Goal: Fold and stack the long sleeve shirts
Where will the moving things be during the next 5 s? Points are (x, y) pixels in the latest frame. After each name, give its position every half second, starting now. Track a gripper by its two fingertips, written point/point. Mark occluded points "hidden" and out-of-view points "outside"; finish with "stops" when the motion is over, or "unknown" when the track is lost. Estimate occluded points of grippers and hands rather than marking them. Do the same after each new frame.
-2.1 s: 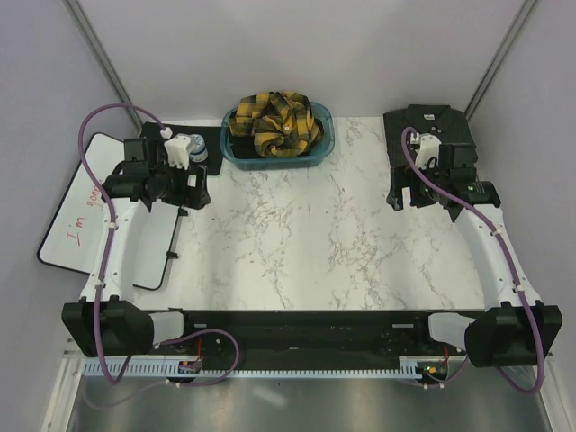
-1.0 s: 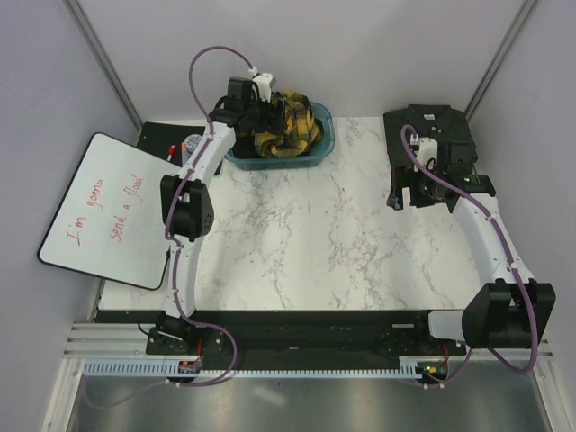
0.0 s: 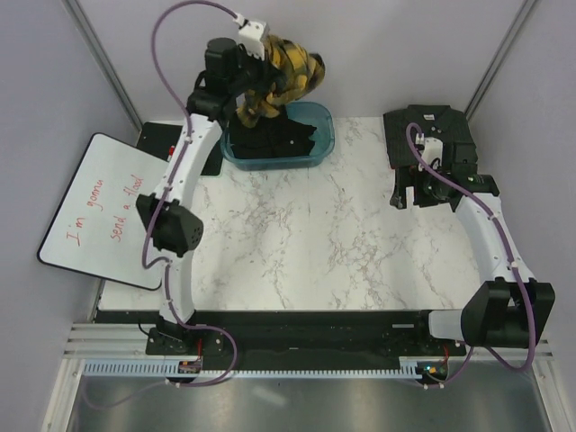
yellow and black plaid shirt: (282, 77) (310, 136) (330, 239) (330, 237) (330, 233) (319, 226) (287, 217) (275, 200) (303, 185) (328, 196) (319, 215)
robot's left gripper: (279, 70)/(279, 70) (280, 89)/(299, 112) (242, 215)/(258, 227) (267, 240)/(276, 245) (287, 180)/(287, 180) (291, 231)/(291, 231) (272, 166)/(272, 166) (265, 141)/(265, 141) (253, 137)/(253, 137) (316, 267)/(316, 267) (266, 191)/(266, 191)
robot's right gripper: (392, 201)/(420, 197) (400, 189)/(428, 186) (403, 209)/(429, 204) (353, 217)/(371, 208) (373, 180)/(390, 179) (390, 196)/(406, 199) (372, 211)/(383, 211) (311, 213)/(323, 206) (323, 159)/(323, 159) (376, 210)/(376, 210) (366, 187)/(369, 178)

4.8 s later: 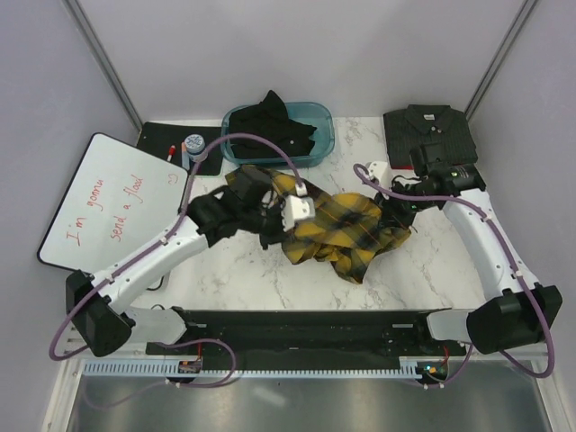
yellow and black plaid shirt: (326, 220) (312, 210) (304, 213) (305, 211) (305, 211) (305, 212) (304, 214) (296, 212) (307, 228) (302, 249) (300, 250)
robot's left gripper: (294, 239)/(294, 239) (241, 187)/(241, 187) (249, 187)/(263, 203) (304, 185)/(315, 204) (242, 162)/(242, 162) (296, 182)/(307, 202) (313, 187)/(314, 190) (236, 171)/(236, 171) (230, 247)/(230, 247) (237, 302)/(232, 318) (227, 262)/(233, 282)
robot's right gripper: (381, 223)/(381, 223) (357, 228)/(364, 213) (372, 243)/(376, 239) (384, 234)/(384, 234) (420, 220)/(420, 220) (392, 214)/(409, 206) (383, 225)/(387, 223) (397, 227)/(397, 227) (405, 211)/(414, 207) (371, 205)/(385, 195) (343, 223)/(345, 221)

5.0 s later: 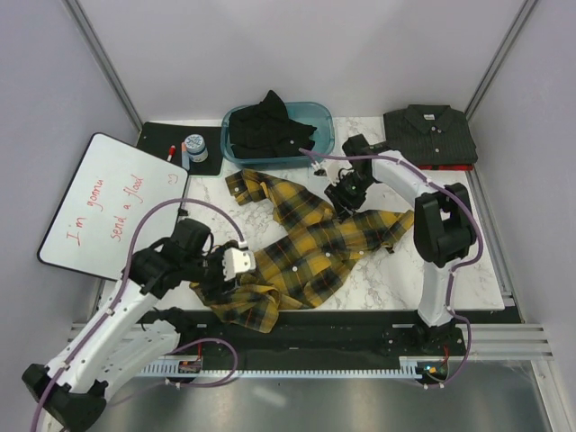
yellow and black plaid shirt: (299, 250) (309, 248) (313, 219) (308, 204) (309, 228) (311, 229) (311, 233) (310, 236) (311, 239) (320, 242) (321, 250)
robot's left gripper: (232, 269)/(235, 290) (226, 231)/(239, 245) (243, 210)/(243, 210) (218, 235)/(219, 237) (212, 254)/(217, 277) (255, 258)/(263, 276) (269, 280)/(270, 280) (254, 299)/(254, 299) (253, 297)/(253, 297) (246, 282)/(246, 282) (244, 282)/(244, 295)
robot's right gripper: (340, 221)/(345, 215) (361, 209)/(361, 209) (375, 186)/(375, 186) (402, 216)/(403, 214) (401, 238)/(410, 224) (381, 210)/(391, 204) (371, 177)/(383, 173) (334, 184)/(346, 181) (332, 183)/(332, 183) (354, 188)/(354, 188) (373, 280)/(371, 258)

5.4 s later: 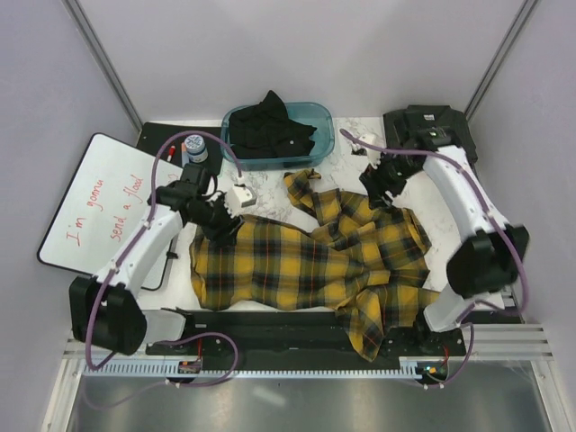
yellow and black plaid shirt: (317, 260) (317, 260) (317, 260) (320, 268) (319, 269) (317, 267) (315, 266) (312, 253) (309, 242) stops
robot's left gripper: (229, 230)/(236, 243) (223, 225)/(233, 240) (224, 238)/(224, 238) (209, 282)/(212, 294) (218, 217)/(224, 231) (218, 231)/(226, 245) (227, 241)/(227, 241) (221, 196)/(221, 196) (214, 172)/(214, 172) (209, 163)/(219, 173) (215, 223)/(224, 233)
robot's right gripper: (369, 207)/(378, 192) (356, 191)/(367, 181) (377, 209)/(377, 209) (421, 257)/(421, 257) (417, 202)/(427, 194) (371, 196)/(385, 190) (373, 197)/(373, 197) (403, 141)/(403, 141) (408, 114)/(408, 114) (395, 127)/(419, 117) (406, 225)/(413, 221)

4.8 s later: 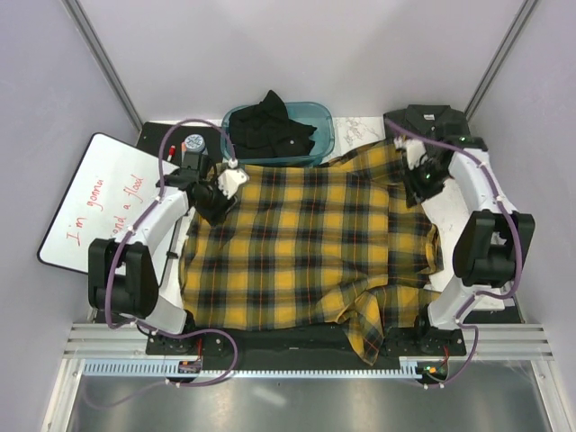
yellow and black plaid shirt: (309, 245) (309, 245) (309, 245) (309, 245) (320, 245) (326, 245) (327, 244) (328, 231) (327, 231) (321, 243) (320, 245)
robot's left gripper: (214, 210)/(224, 221) (215, 248)/(221, 257) (235, 242)/(242, 253) (240, 242)/(246, 252) (239, 244)/(246, 253) (235, 250)/(242, 258) (232, 247)/(239, 254) (230, 224)/(238, 230) (230, 235)/(237, 242) (216, 270)/(224, 280) (233, 222)/(242, 232)
robot's right gripper: (408, 207)/(416, 203) (415, 237)/(424, 232) (450, 228)/(462, 228) (436, 242)/(441, 245) (437, 243)/(437, 243) (455, 224)/(472, 222) (425, 242)/(429, 240) (417, 214)/(422, 213) (417, 226)/(422, 223) (434, 288)/(437, 284) (416, 213)/(421, 209)

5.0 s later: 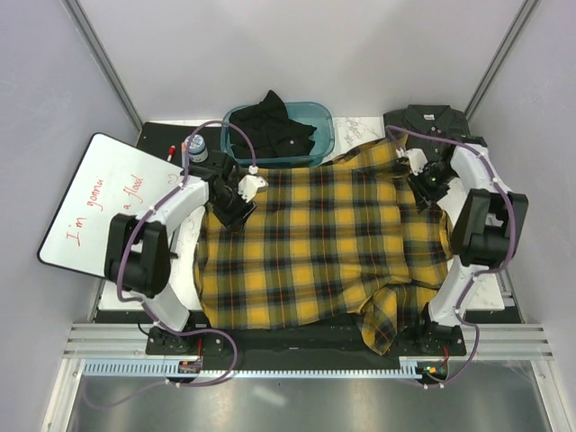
yellow and black plaid shirt: (320, 245) (321, 247) (321, 253) (321, 253) (321, 253) (321, 251) (321, 242) (321, 246) (323, 255) stops
robot's left gripper: (233, 222)/(241, 232) (230, 243)/(237, 251) (231, 199)/(244, 217) (237, 180)/(246, 196) (233, 183)/(238, 193) (232, 186)/(232, 186) (228, 166)/(228, 166) (220, 176)/(220, 176) (219, 219)/(219, 219) (220, 238)/(222, 245) (206, 231)/(211, 240)
robot's right gripper: (418, 212)/(423, 209) (415, 250)/(420, 247) (421, 192)/(435, 184) (395, 162)/(414, 158) (392, 157)/(409, 152) (396, 152)/(396, 152) (410, 126)/(410, 126) (419, 144)/(419, 144) (418, 202)/(418, 202) (417, 227)/(417, 227) (418, 223)/(427, 217)

